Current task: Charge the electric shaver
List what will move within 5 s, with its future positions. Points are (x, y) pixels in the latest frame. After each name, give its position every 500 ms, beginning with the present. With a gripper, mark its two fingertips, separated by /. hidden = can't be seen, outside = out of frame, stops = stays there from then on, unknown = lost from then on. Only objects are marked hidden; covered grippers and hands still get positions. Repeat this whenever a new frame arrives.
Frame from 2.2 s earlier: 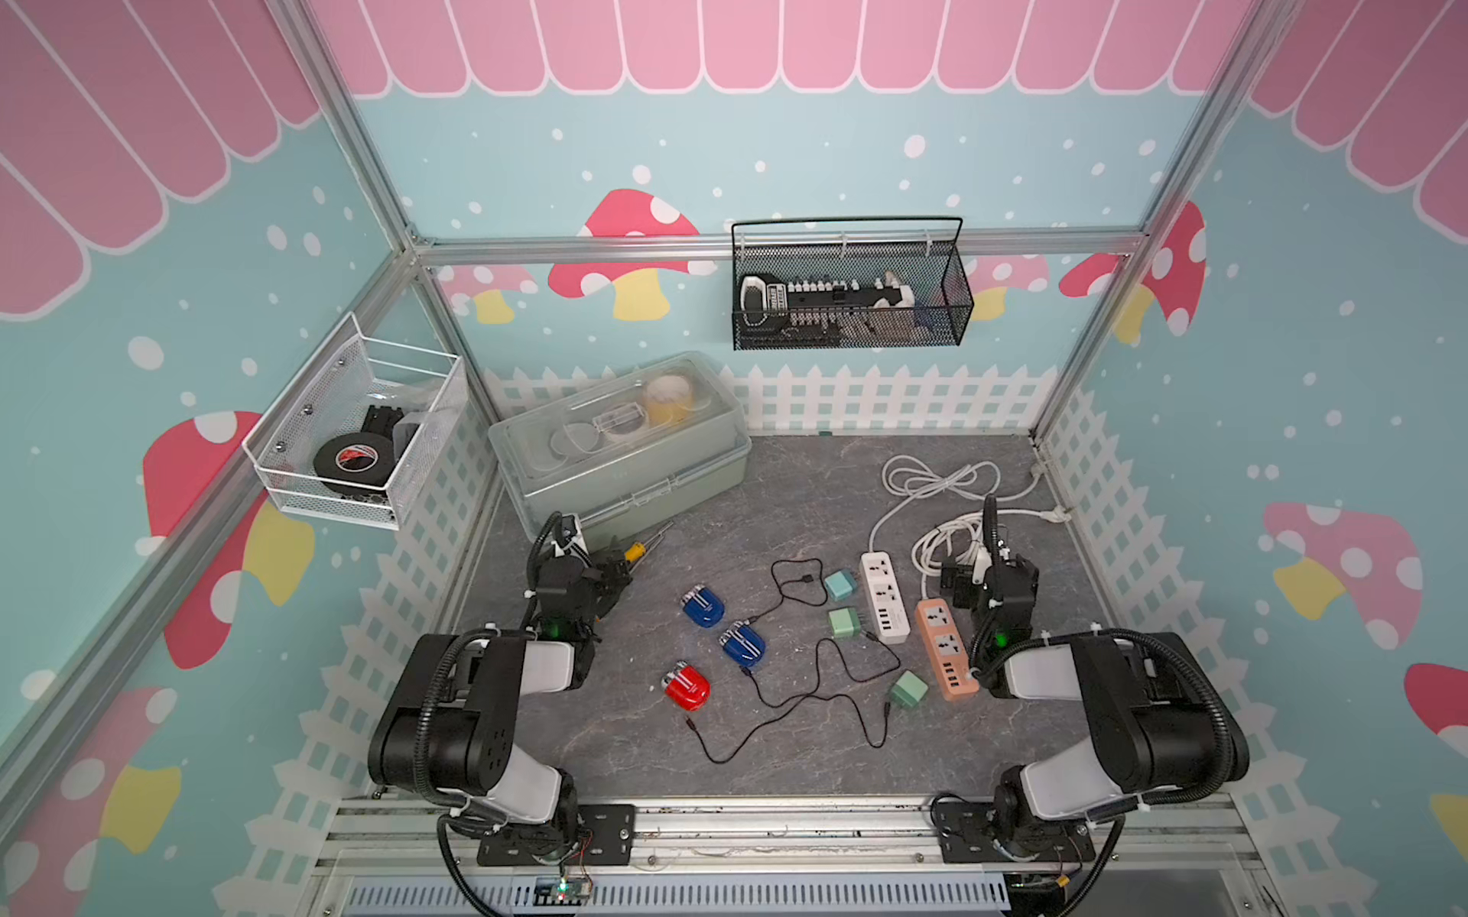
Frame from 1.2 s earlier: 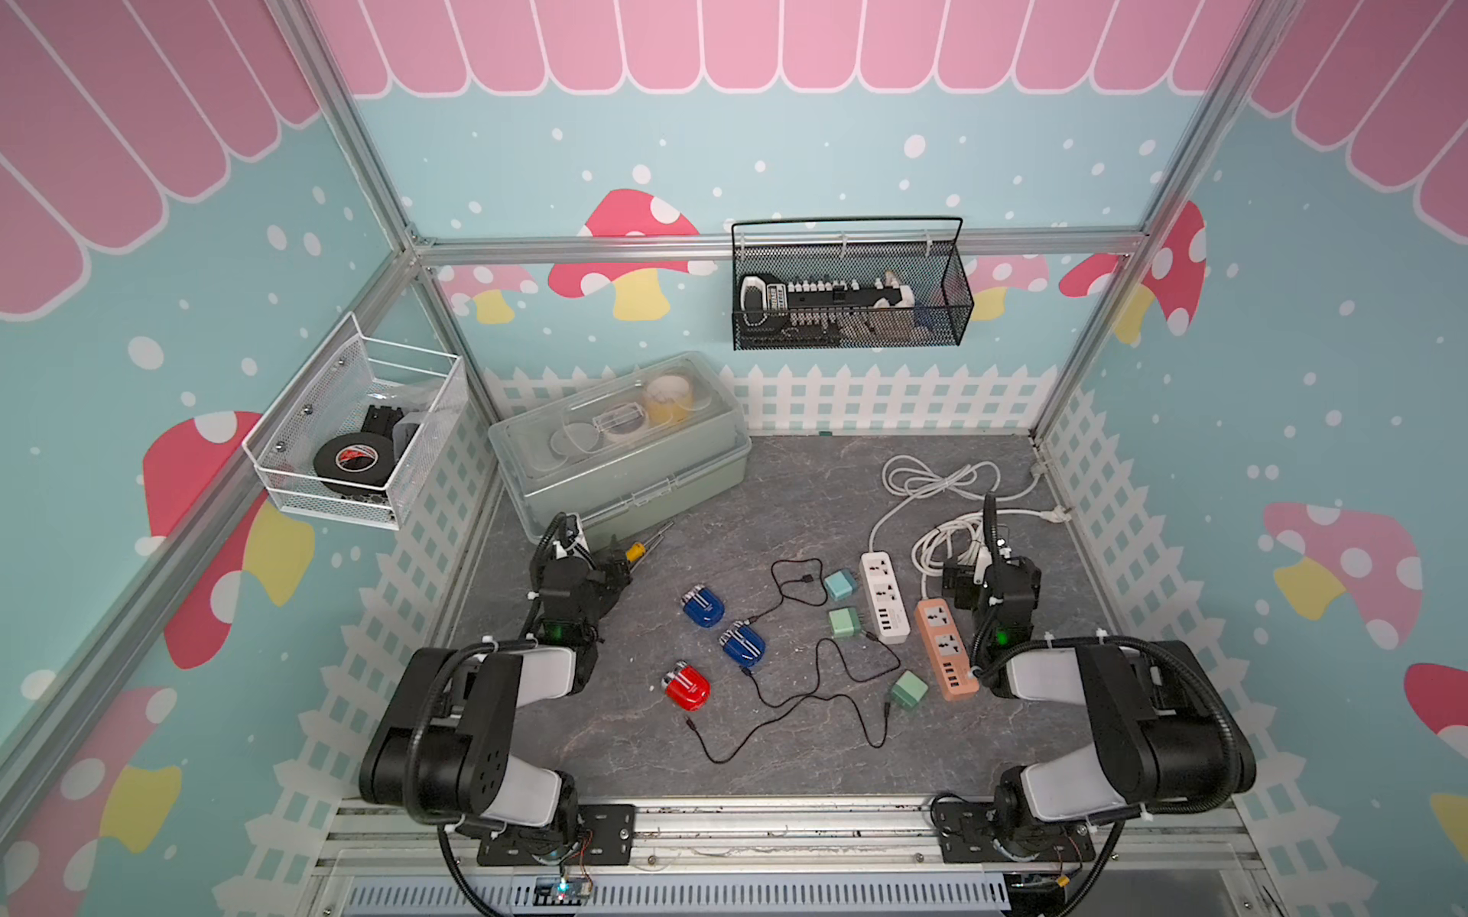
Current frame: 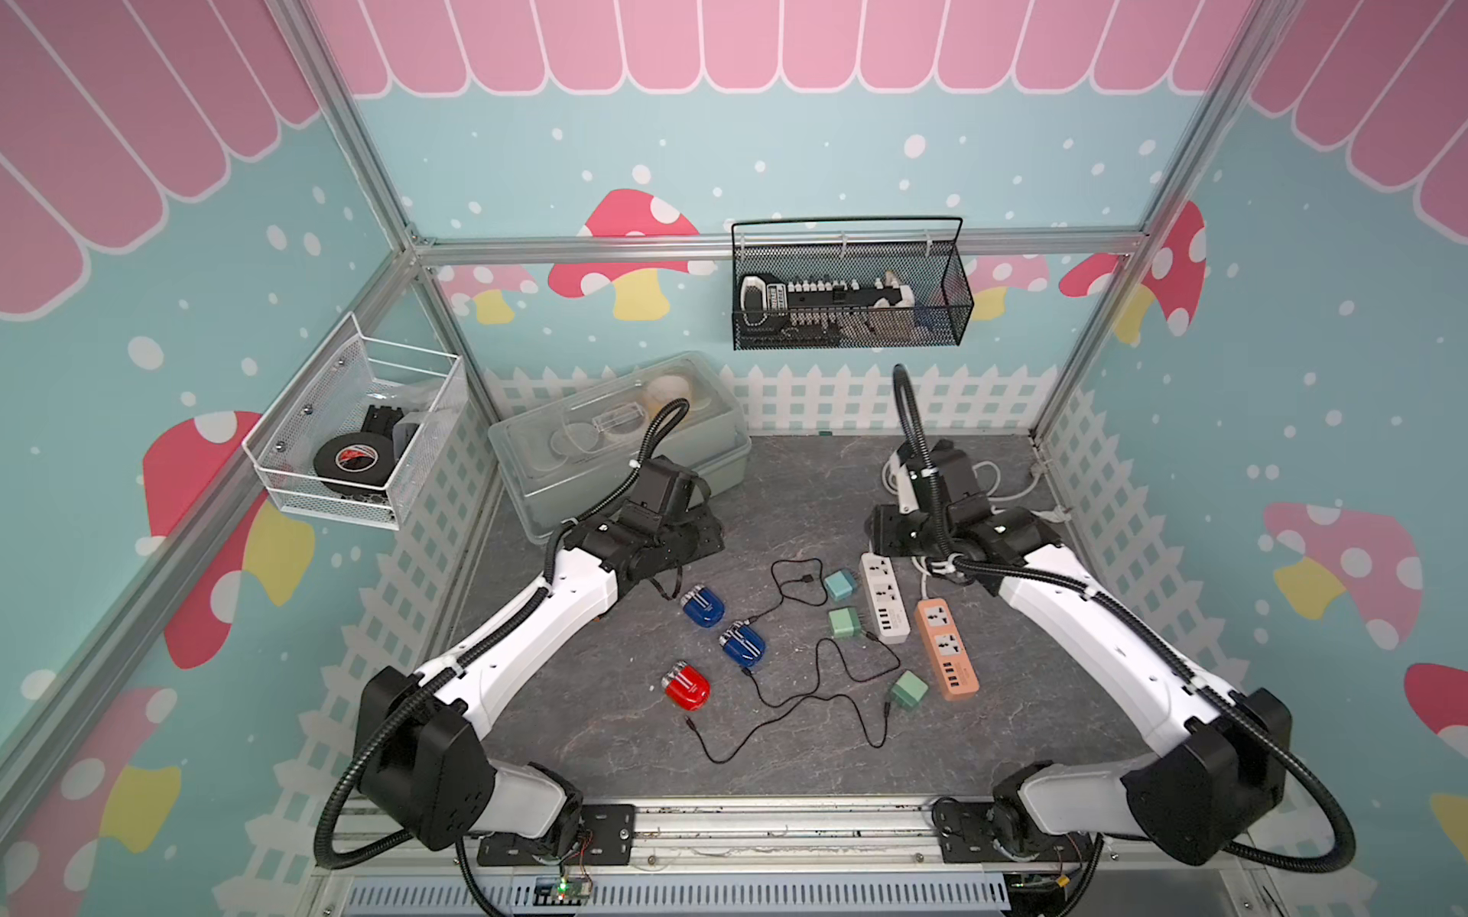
black USB cable: (789, 585) (789, 585) (789, 585) (789, 586) (788, 586) (785, 584) (782, 582) (782, 580) (787, 573) (800, 552) (813, 531)
robot's left gripper: (698, 538)/(722, 528) (692, 574)/(708, 561) (692, 568)/(707, 556) (684, 571)/(699, 558) (686, 571)/(699, 559) (714, 572)/(731, 558) (764, 561)/(780, 540) (782, 552)/(793, 540) (788, 547)/(788, 547) (802, 495)/(802, 495) (806, 480)/(807, 479)
robot's right gripper: (867, 525)/(896, 525) (813, 580)/(832, 577) (794, 572)/(810, 573) (798, 600)/(813, 592) (795, 600)/(795, 600) (790, 559)/(790, 559) (789, 568)/(789, 568) (789, 568)/(790, 568) (787, 565)/(795, 562) (840, 484)/(854, 503) (845, 465)/(841, 492)

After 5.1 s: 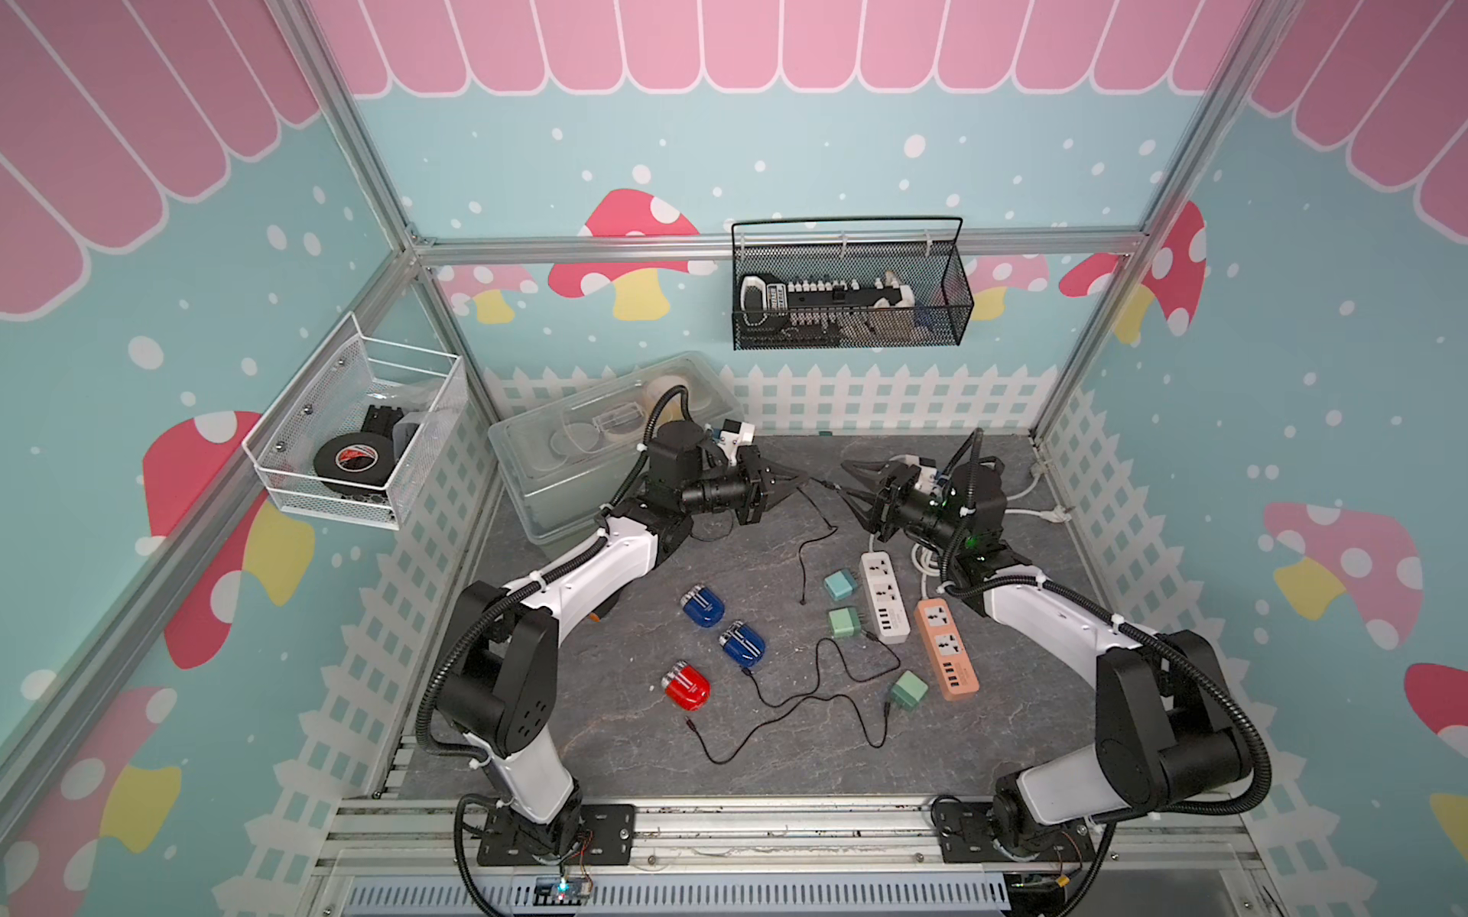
black USB cable: (817, 525) (817, 524) (817, 523) (815, 521) (814, 518) (813, 514) (812, 514) (805, 514) (803, 516) (803, 516) (760, 534)
robot's left gripper: (807, 478)/(807, 478) (810, 479)/(810, 479) (785, 501)/(796, 477) (811, 507)/(821, 483) (830, 485)/(834, 468) (829, 510)/(837, 479) (849, 488)/(851, 467) (832, 468)/(833, 461) (840, 475)/(841, 468) (840, 471)/(840, 469) (763, 481)/(764, 480)
robot's right gripper: (844, 464)/(839, 487) (842, 470)/(839, 478) (844, 475)/(844, 476) (846, 463)/(846, 464) (844, 471)/(844, 472) (844, 470)/(844, 471) (845, 469)/(844, 470) (849, 467)/(848, 468) (844, 468)/(844, 469) (845, 466)/(844, 467) (856, 500)/(869, 532)

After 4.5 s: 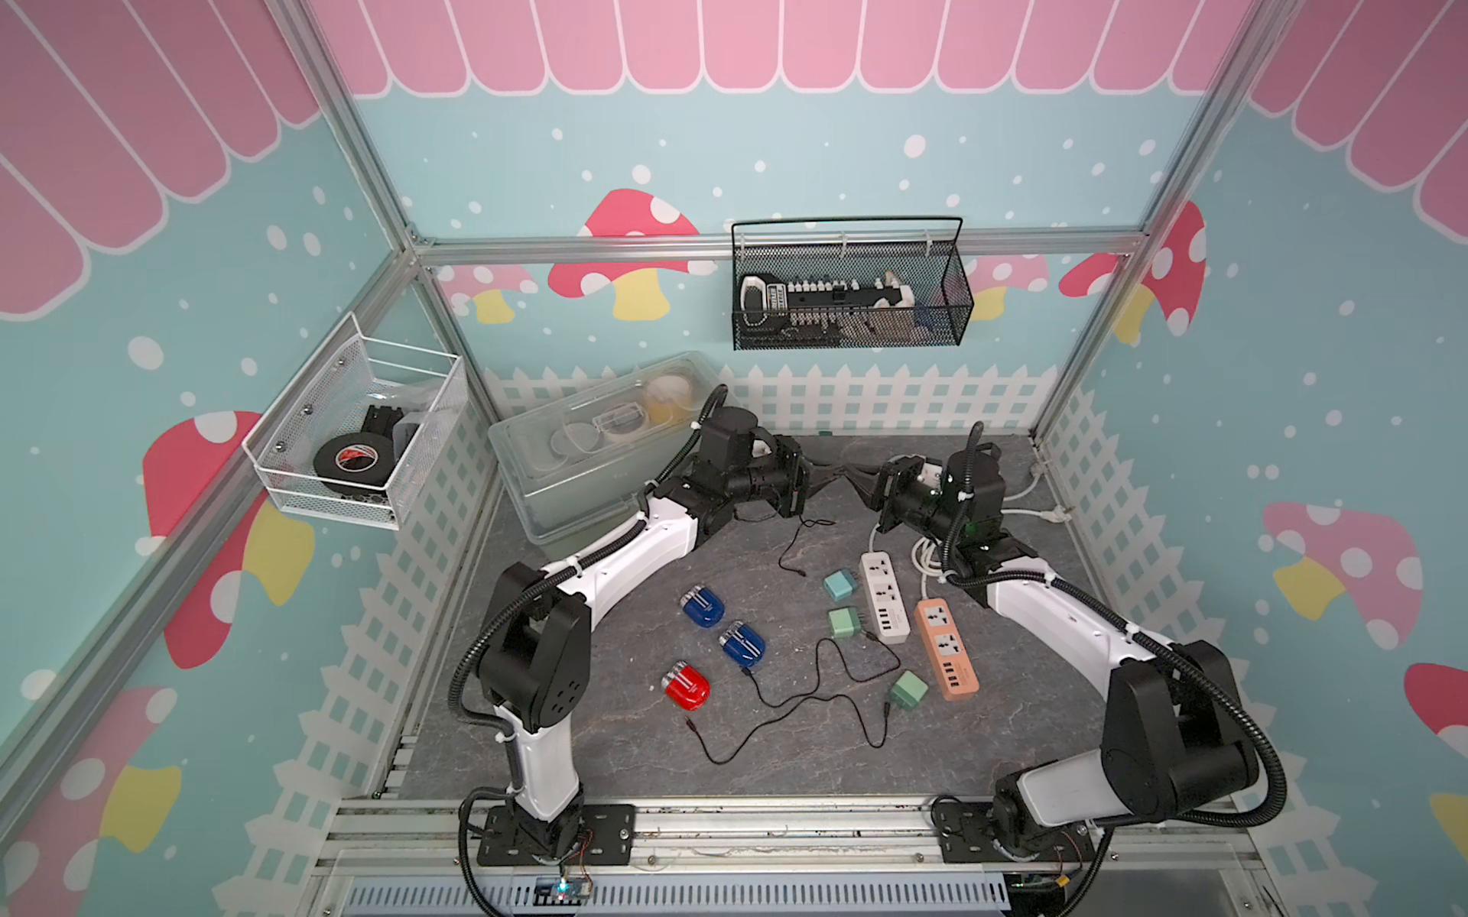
black USB cable: (803, 516) (760, 534) (733, 548) (732, 552) (732, 554) (734, 548) (753, 523) (778, 503) (784, 503) stops
teal charger cube: (840, 585) (840, 585) (840, 585) (840, 585) (840, 587) (838, 549) (840, 501) (848, 451) stops
robot's left gripper: (840, 471)/(840, 469) (763, 481)/(764, 480) (746, 517)/(747, 515) (745, 519)/(745, 518) (744, 522)/(744, 521) (747, 514)/(747, 513) (778, 468)/(778, 467) (802, 446)/(802, 445) (810, 451)/(810, 450) (824, 448)/(824, 447) (824, 450)/(824, 449)
robot's right gripper: (845, 466)/(844, 467) (856, 500)/(869, 532) (837, 555)/(858, 584) (835, 569)/(852, 597) (836, 578)/(851, 603) (833, 561)/(843, 578) (847, 463)/(851, 480) (859, 434)/(851, 448) (864, 427)/(855, 440) (857, 427)/(847, 441) (851, 431)/(841, 445)

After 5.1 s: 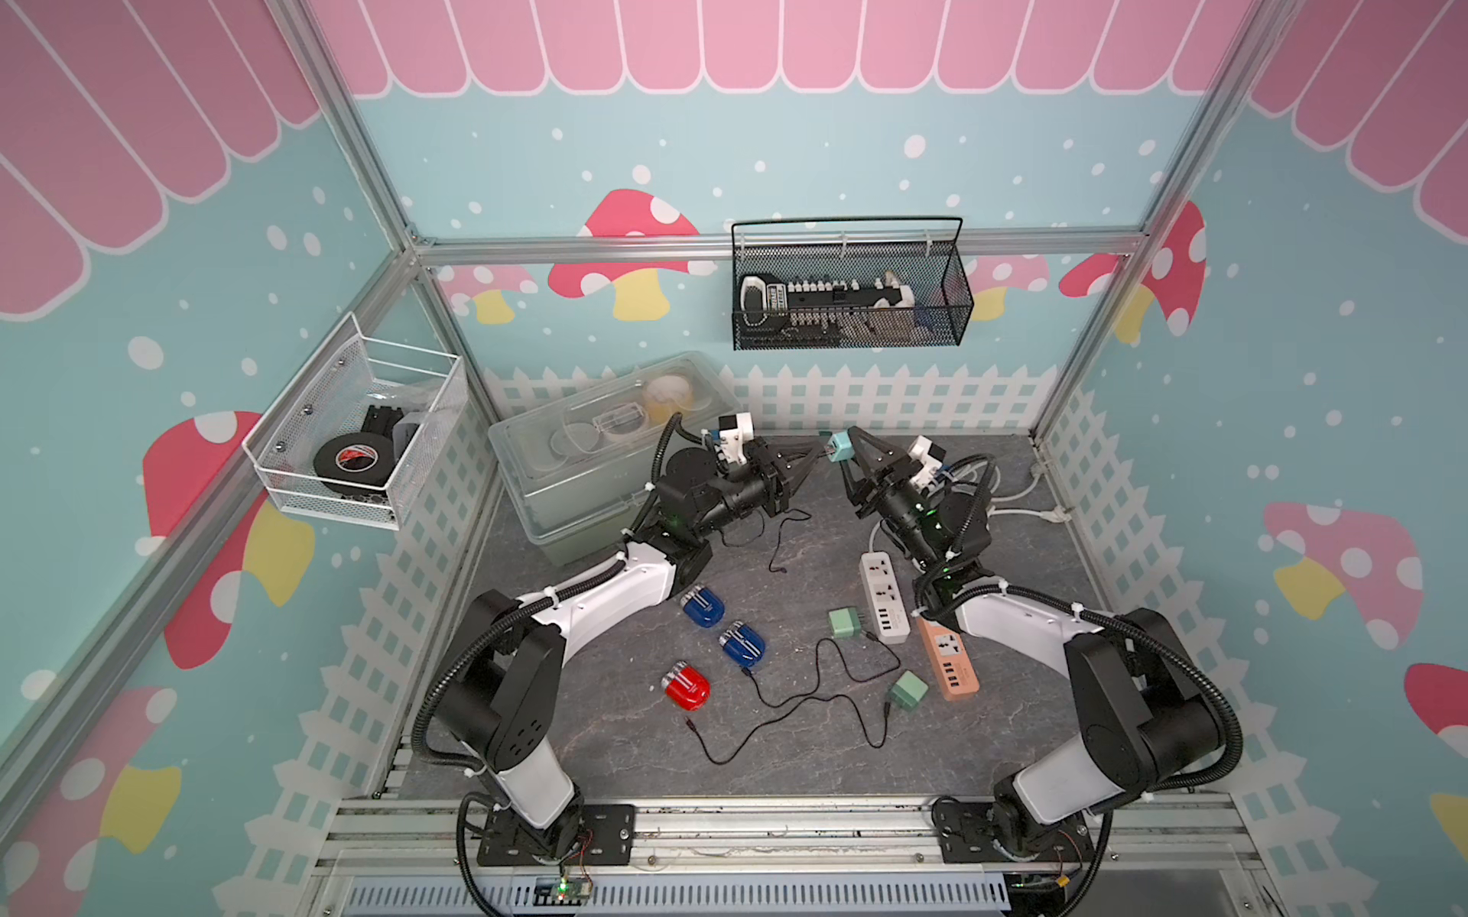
black USB cable: (789, 509) (789, 507) (787, 505) (784, 510) (781, 512) (786, 515) (818, 540) (825, 556) stops
teal charger cube: (840, 447) (837, 447) (835, 449) (830, 457) (825, 458) (832, 464) (862, 489) (869, 511) (869, 515) (868, 514) (853, 522)
robot's left gripper: (821, 449)/(821, 448) (819, 446)/(819, 445) (819, 448)/(820, 447) (817, 454)/(817, 453) (813, 454)/(813, 453) (811, 468)/(818, 450) (777, 491)/(802, 467) (812, 516)/(846, 516) (850, 513)/(868, 513) (859, 516)/(871, 516) (841, 523)/(850, 522)
robot's right gripper: (851, 431)/(841, 445) (849, 432)/(839, 446) (846, 433)/(836, 448) (841, 442)/(834, 457) (832, 442)/(826, 459) (832, 447)/(828, 465) (868, 452)/(866, 475) (867, 499)/(867, 523) (864, 499)/(864, 523) (864, 499)/(863, 523) (916, 498)/(928, 534)

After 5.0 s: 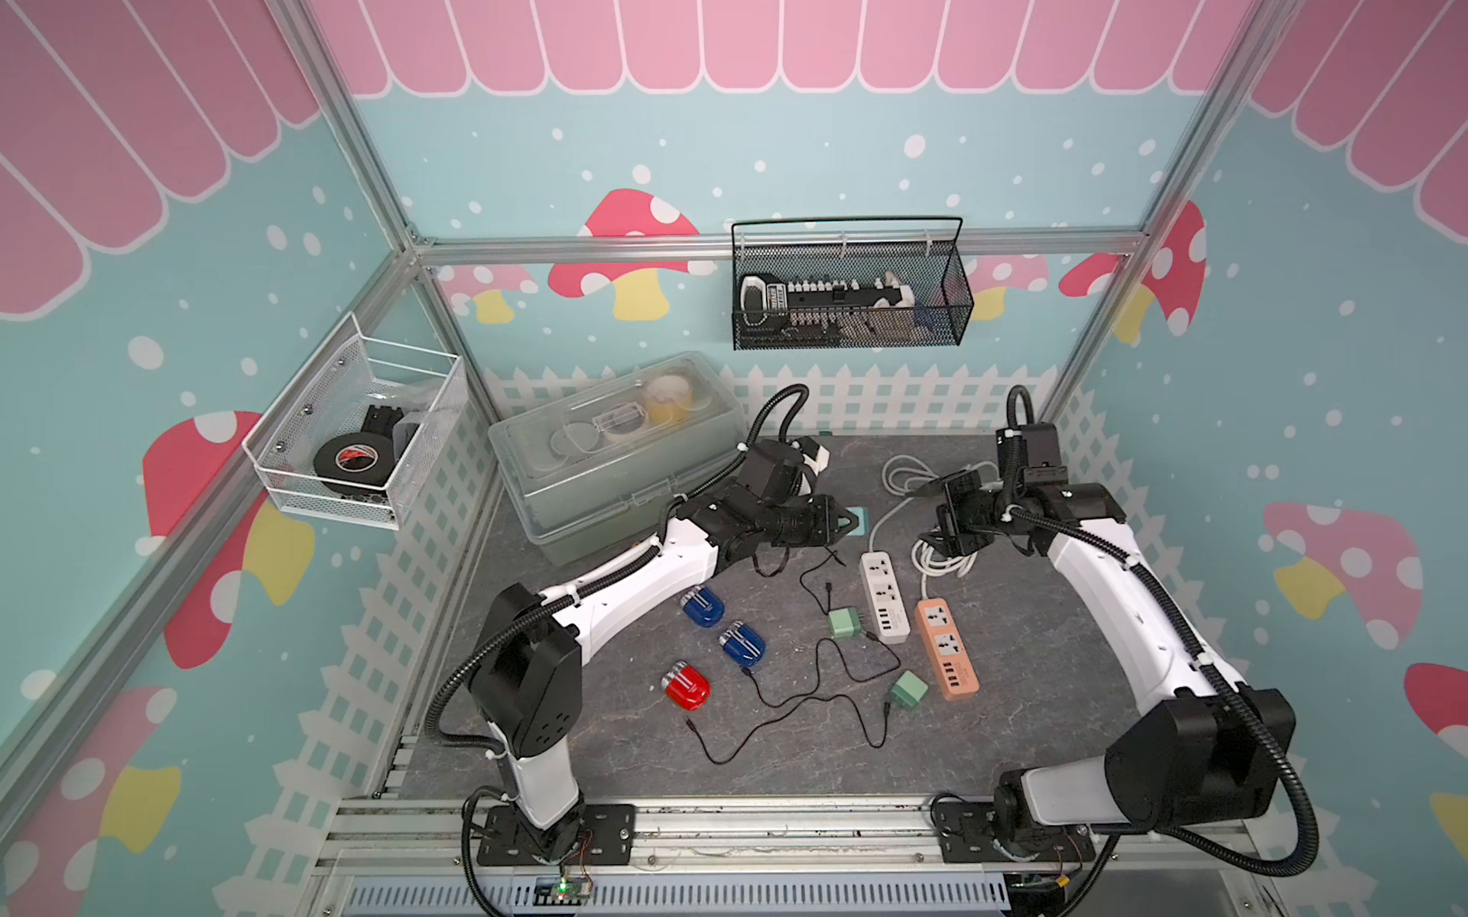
black USB cable: (819, 564) (803, 580) (803, 580) (766, 580) (768, 562) (775, 557) (764, 557) (764, 559) (773, 569) (796, 573) (796, 578)
teal charger cube: (856, 520) (817, 541) (813, 541) (788, 550) hidden hidden hidden hidden hidden hidden hidden
white power strip: (883, 596) (883, 596) (877, 594) (829, 574) (817, 567) (817, 566) (817, 566) (819, 571) (846, 603) (842, 617) (826, 626)
green charger cube: (844, 621) (844, 621) (842, 621) (803, 625) (794, 626) stops
robot's left gripper: (845, 523)/(854, 522) (809, 542)/(818, 539) (805, 541)/(815, 538) (781, 552)/(791, 550) (814, 516)/(824, 518) (821, 522)/(830, 525) (791, 526)/(800, 528) (790, 531)/(800, 533) (822, 552)/(831, 555) (845, 573)/(854, 577) (832, 577)/(841, 581)
robot's right gripper: (908, 497)/(918, 534) (922, 572)/(932, 587) (897, 580)/(908, 599) (848, 568)/(859, 588) (897, 563)/(913, 583) (900, 532)/(925, 551) (844, 521)/(866, 534) (847, 537)/(858, 544) (874, 565)/(875, 565) (865, 576)/(866, 576) (847, 581)/(852, 586)

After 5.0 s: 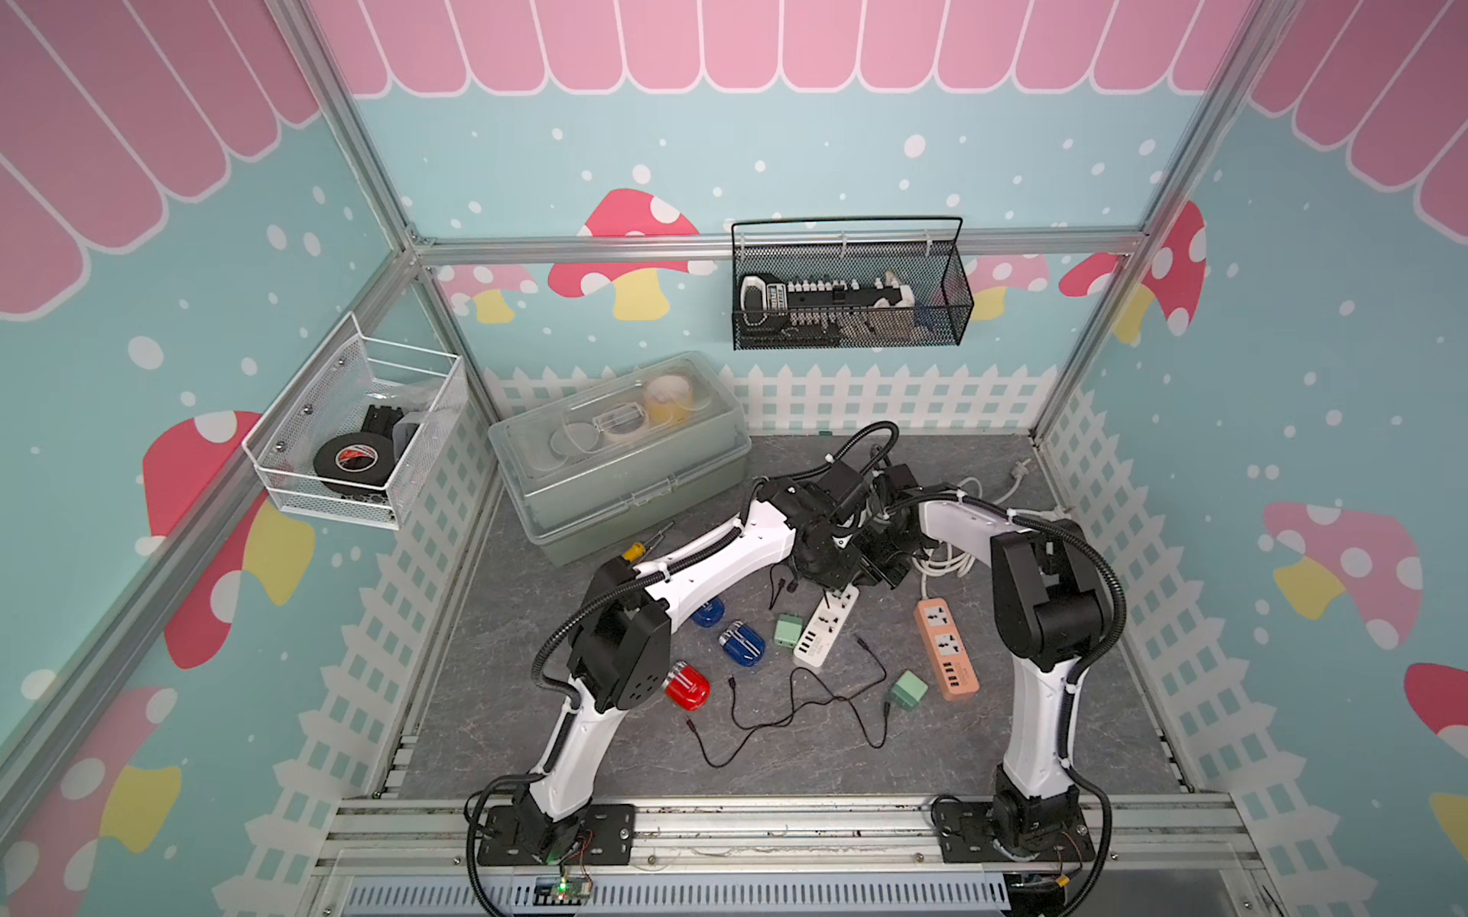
robot's left gripper: (832, 577)/(841, 581) (836, 575)/(846, 578) (837, 586)/(847, 589) (839, 591)/(849, 594) (841, 591)/(850, 594) (842, 587)/(851, 591) (842, 586)/(852, 590) (833, 585)/(853, 593) (836, 556)/(875, 563) (687, 518)/(719, 502) (620, 544)/(641, 519)
robot's right gripper: (847, 581)/(852, 586) (884, 564)/(910, 588) (917, 579)/(953, 599) (925, 599)/(961, 619) (924, 603)/(960, 623) (923, 613)/(959, 633) (924, 612)/(960, 632) (926, 610)/(963, 631) (929, 598)/(969, 619) (805, 557)/(828, 554) (752, 571)/(771, 565)

